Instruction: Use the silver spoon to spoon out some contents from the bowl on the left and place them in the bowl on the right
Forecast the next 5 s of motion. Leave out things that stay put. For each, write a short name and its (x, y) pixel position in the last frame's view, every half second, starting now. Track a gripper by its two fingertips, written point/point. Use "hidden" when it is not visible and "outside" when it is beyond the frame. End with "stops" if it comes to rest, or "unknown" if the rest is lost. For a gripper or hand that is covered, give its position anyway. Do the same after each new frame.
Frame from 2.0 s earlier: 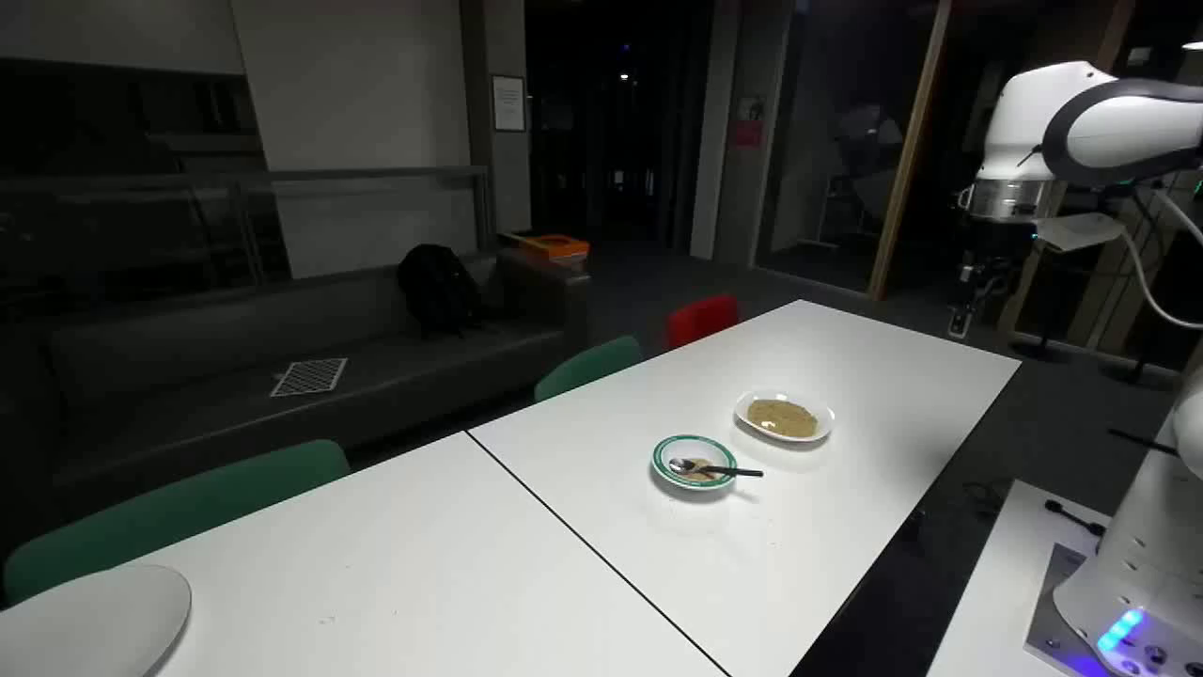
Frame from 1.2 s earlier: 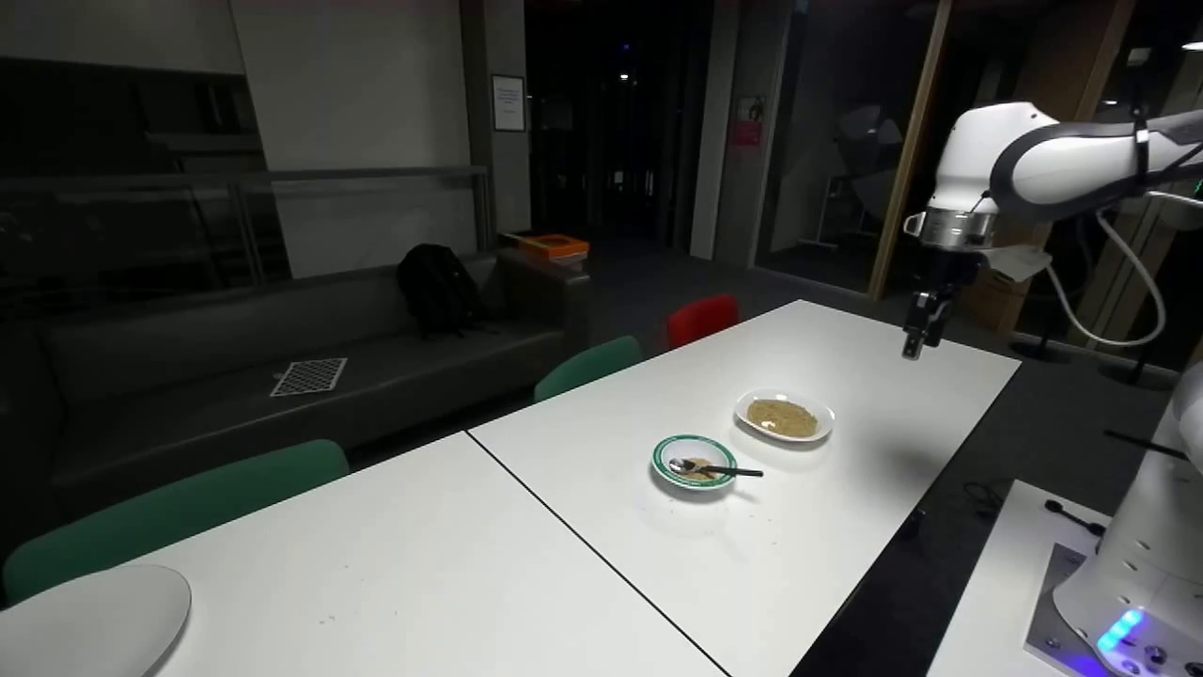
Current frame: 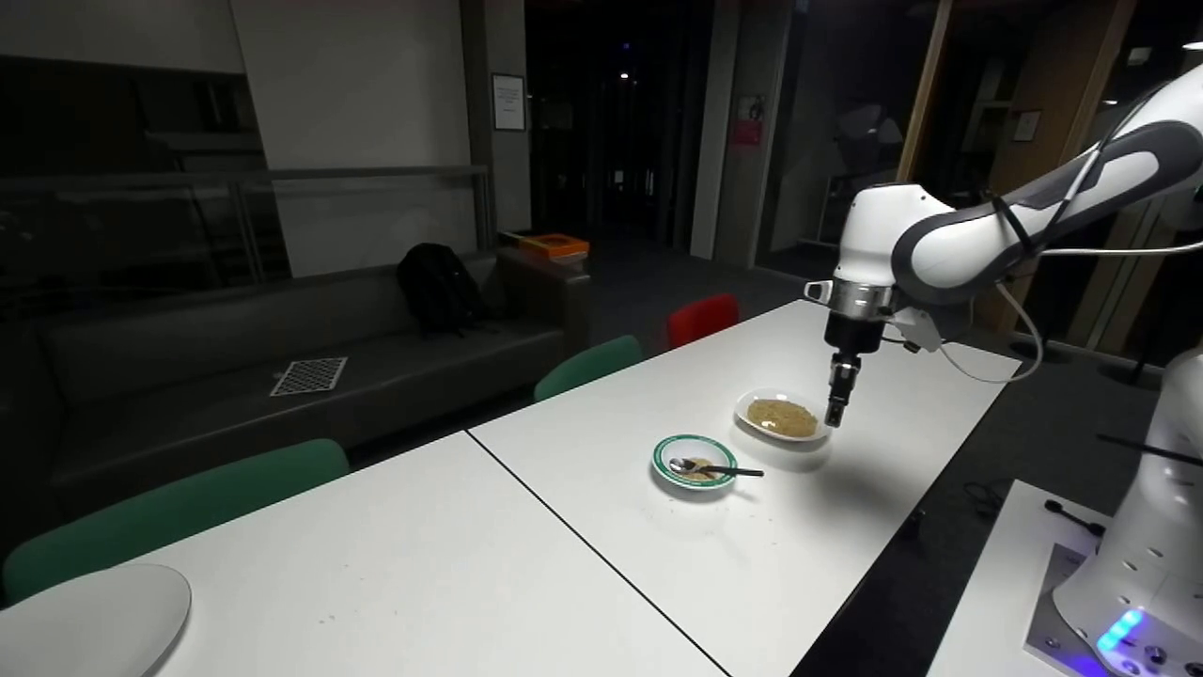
gripper: (833, 402)/(829, 424) (801, 407)/(801, 431) (771, 429)/(778, 457) (742, 443)/(747, 470) (730, 448)/(730, 475) (723, 458)/(721, 483) (718, 465)/(716, 486) (719, 460)/(715, 488) (715, 454)/(707, 480) (719, 440)/(705, 465) (733, 442)/(721, 465)

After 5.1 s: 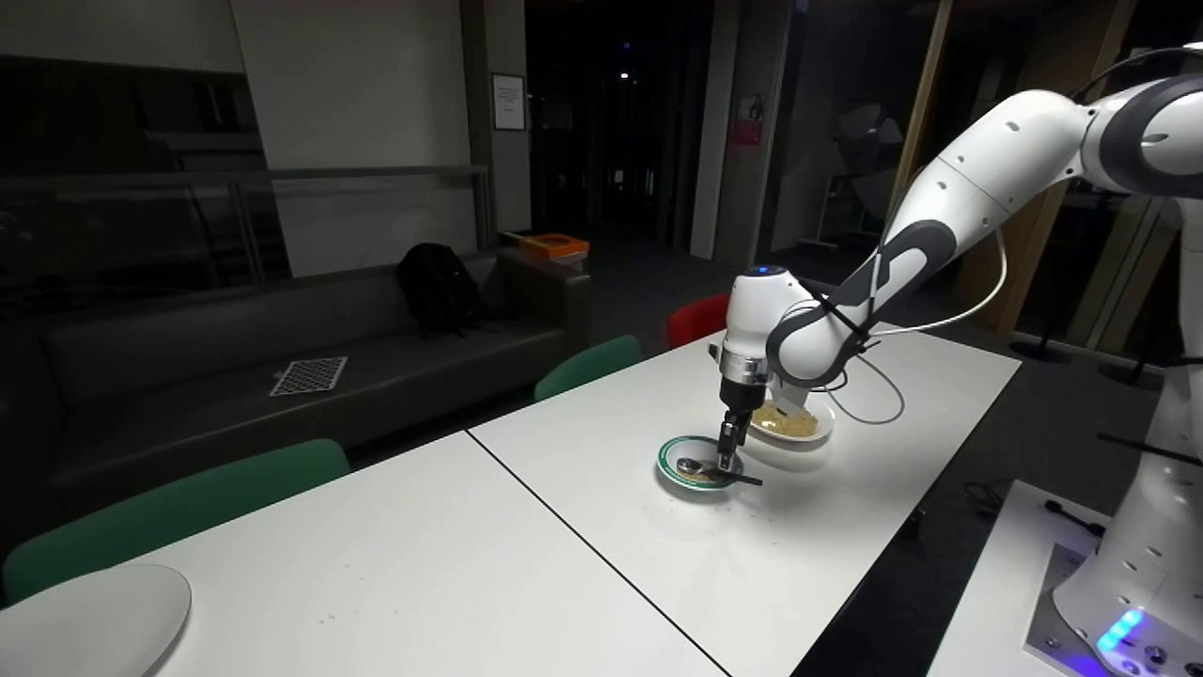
silver spoon with dark handle: (716, 472) (716, 472) (716, 472) (716, 472) (716, 472) (716, 471) (716, 470) (718, 467) (722, 459) (743, 458) (754, 457)
gripper: (736, 443)/(723, 467) (745, 451)/(732, 474) (743, 449)/(726, 470) (750, 457)/(731, 478) (749, 465)/(729, 486) (744, 476)/(736, 485) (742, 479)/(739, 482) (739, 475)/(736, 478) (745, 464)/(742, 468) (773, 457)/(771, 461) (792, 452)/(789, 456)

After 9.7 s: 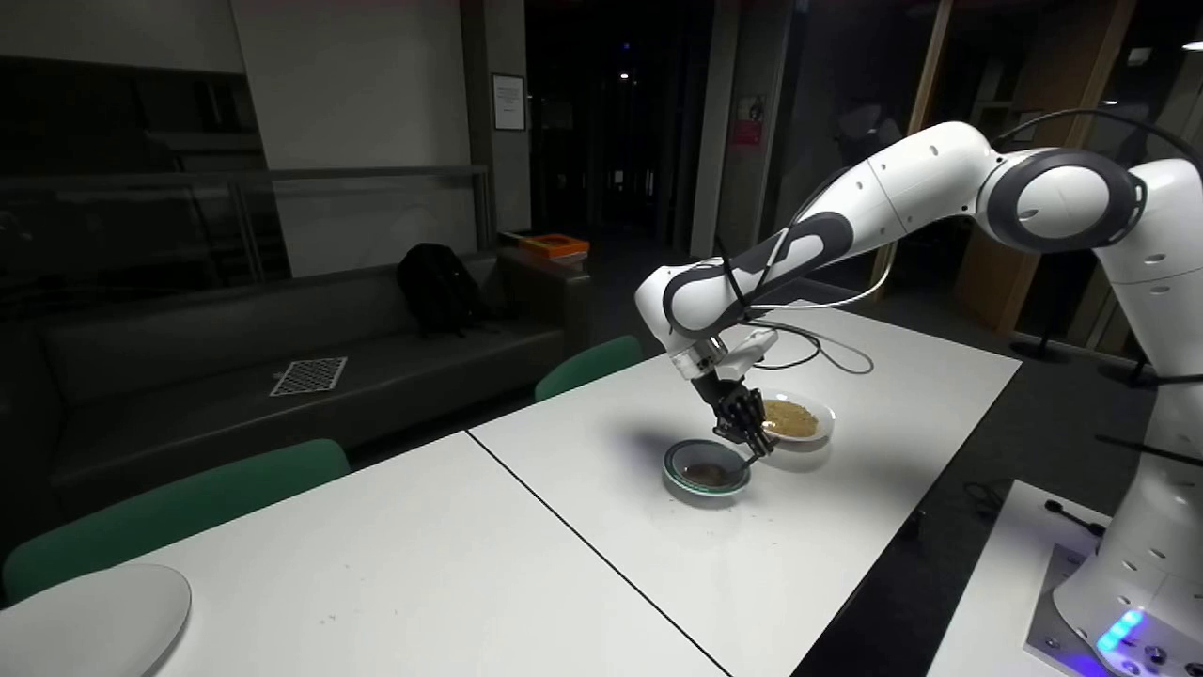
gripper: (768, 452)/(765, 455) (755, 460)/(752, 463) (743, 459)/(740, 462) (745, 461)/(743, 464) (753, 468)/(751, 471) (758, 464)/(756, 467) (758, 459)/(756, 461) stops

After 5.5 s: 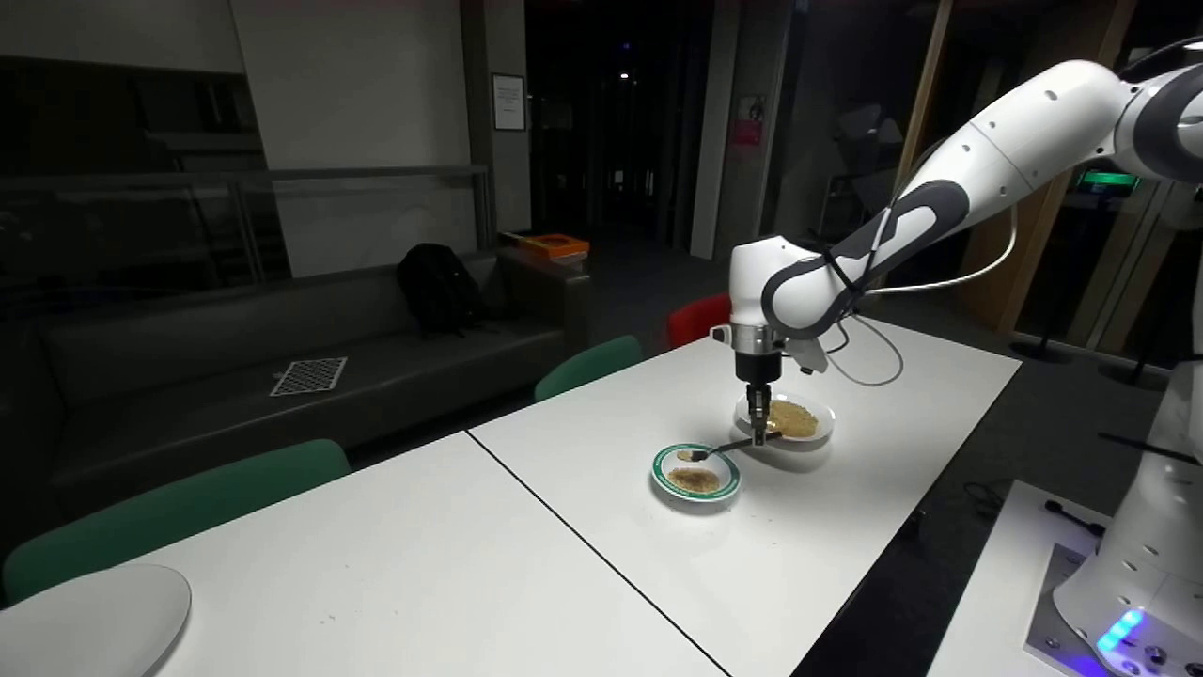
silver spoon with dark handle: (726, 448) (729, 423) (733, 399) (738, 376) (758, 372) (779, 369) (799, 370) (810, 374) (818, 380) stops
gripper: (758, 441)/(758, 444) (751, 419)/(752, 422) (756, 398)/(756, 401) (769, 377)/(768, 380) (787, 371)/(786, 374) (808, 374)/(807, 376) (828, 376)/(826, 378) (846, 390)/(844, 391) (855, 399)/(853, 400) (854, 398)/(852, 398) (847, 404)/(845, 404)

